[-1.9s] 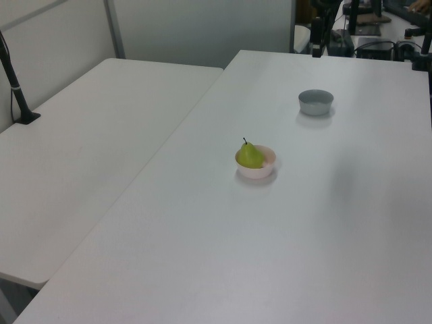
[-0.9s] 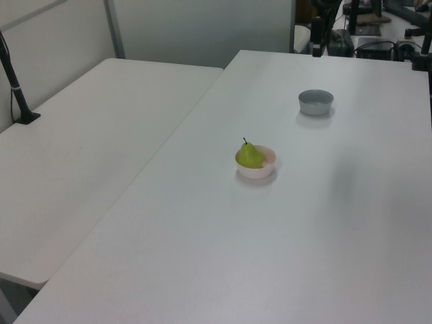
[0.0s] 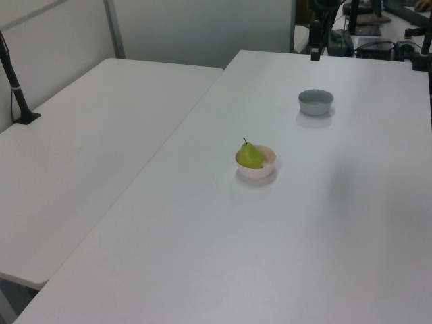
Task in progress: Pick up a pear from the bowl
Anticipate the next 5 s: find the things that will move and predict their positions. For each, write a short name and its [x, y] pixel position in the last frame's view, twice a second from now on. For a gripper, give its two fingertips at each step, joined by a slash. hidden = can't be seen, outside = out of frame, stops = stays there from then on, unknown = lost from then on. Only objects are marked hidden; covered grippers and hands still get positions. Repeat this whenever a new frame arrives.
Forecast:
green pear: [251, 157] [251, 157] [251, 157] [251, 157] [251, 157] [251, 157] [251, 157] [251, 157] [251, 157] [250, 155] [252, 144]
gripper: [323, 47]/[316, 60] [314, 63]/[311, 78] [299, 81]/[296, 97] [277, 107]/[272, 124] [263, 128]/[257, 146] [258, 140]/[252, 158] [257, 148]/[252, 166] [256, 150]/[252, 165] [256, 150]/[252, 165] [256, 149]/[252, 164] [257, 138]/[252, 153]

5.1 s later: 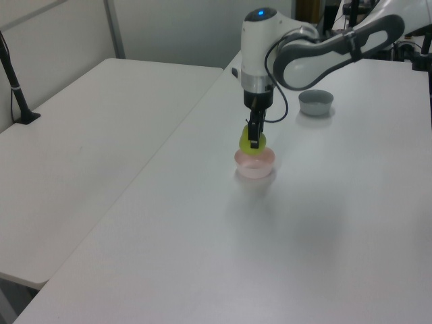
green pear: [252, 140] [258, 118] [265, 100] [272, 84] [271, 85] [268, 103] [265, 116] stops
gripper: [259, 133]/[255, 148] [267, 106]/[262, 121] [271, 94]/[266, 108] [281, 73]/[277, 85] [278, 76]/[273, 88] [275, 98]/[270, 110] [271, 109]/[267, 121] [271, 112]/[267, 124] [272, 110]/[267, 125] [270, 101]/[264, 117] [277, 81]/[270, 96]

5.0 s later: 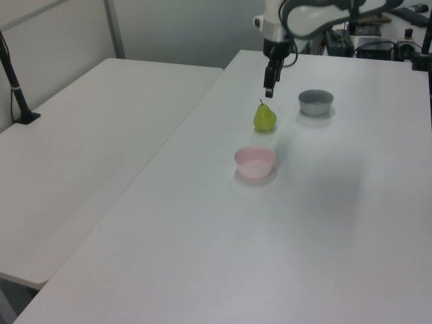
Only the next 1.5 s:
gripper: [276, 82]/[269, 97] [293, 64]/[285, 78] [306, 53]/[298, 67] [312, 42]/[303, 54]

